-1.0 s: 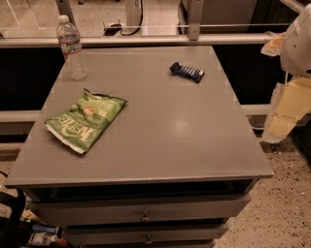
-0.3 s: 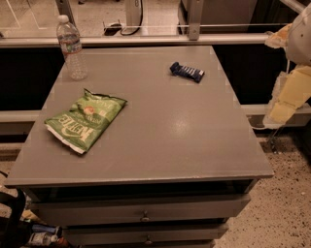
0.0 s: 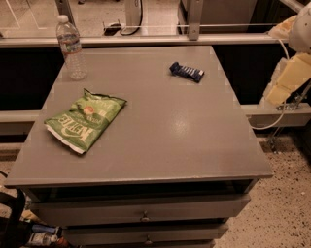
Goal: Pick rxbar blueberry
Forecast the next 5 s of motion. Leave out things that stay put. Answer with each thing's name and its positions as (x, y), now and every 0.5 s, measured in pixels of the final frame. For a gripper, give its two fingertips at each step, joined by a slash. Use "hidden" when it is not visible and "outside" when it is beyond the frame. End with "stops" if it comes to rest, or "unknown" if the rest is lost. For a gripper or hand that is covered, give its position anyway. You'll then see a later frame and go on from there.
robot gripper: (265, 105)/(270, 33) (252, 94)/(265, 31) (243, 89)/(260, 34) (237, 89)/(256, 38) (230, 88)/(251, 42) (220, 84)/(238, 44) (208, 83)/(225, 50) (201, 85)/(215, 55) (194, 87)/(207, 59) (190, 85)/(203, 59) (184, 81)/(199, 59)

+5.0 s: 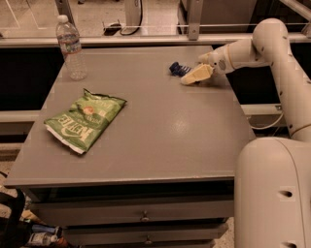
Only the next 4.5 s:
dark blue rxbar blueberry: (187, 73) (187, 72) (188, 70) (189, 68) (189, 68) (189, 68) (189, 68) (189, 68) (191, 59) (194, 39)
robot gripper: (184, 81)/(199, 59) (183, 77)/(195, 60) (185, 73)/(192, 61) (187, 71)/(191, 62) (187, 71)/(191, 62) (187, 71)/(191, 62) (187, 71)/(191, 62) (187, 71)/(191, 62) (189, 62)/(193, 51) (193, 43)/(197, 30)

